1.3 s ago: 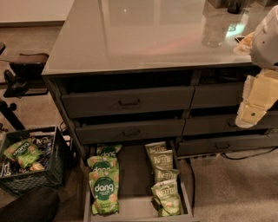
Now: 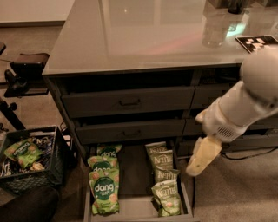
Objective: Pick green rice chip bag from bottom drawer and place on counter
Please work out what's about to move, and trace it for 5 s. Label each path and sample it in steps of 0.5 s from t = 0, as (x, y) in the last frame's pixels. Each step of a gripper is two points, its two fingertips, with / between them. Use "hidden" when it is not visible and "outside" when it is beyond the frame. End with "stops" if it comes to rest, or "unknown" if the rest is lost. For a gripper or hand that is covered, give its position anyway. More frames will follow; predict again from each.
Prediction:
robot gripper: (190, 173)/(196, 118) (179, 178)/(186, 126) (165, 182)/(173, 134) (151, 184)/(159, 141) (142, 182)/(151, 143) (139, 183)/(148, 145) (136, 184)/(145, 146) (134, 185)/(141, 150) (132, 185)/(136, 152) (129, 185)/(133, 153) (128, 186)/(133, 157)

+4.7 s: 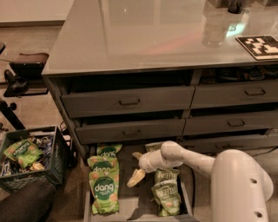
green rice chip bag: (104, 191) (104, 191) (104, 191) (104, 191) (104, 191) (104, 193) (103, 197) (101, 200) (101, 200) (101, 201) (104, 196)
robot gripper: (129, 186)/(132, 154) (128, 187)/(133, 157) (126, 188)/(131, 160) (122, 193)/(126, 165) (115, 197)/(120, 170) (111, 198)/(117, 171) (107, 197)/(113, 175) (106, 192)/(110, 181) (106, 189)/(109, 184) (107, 190)/(109, 185) (111, 188)/(112, 183)

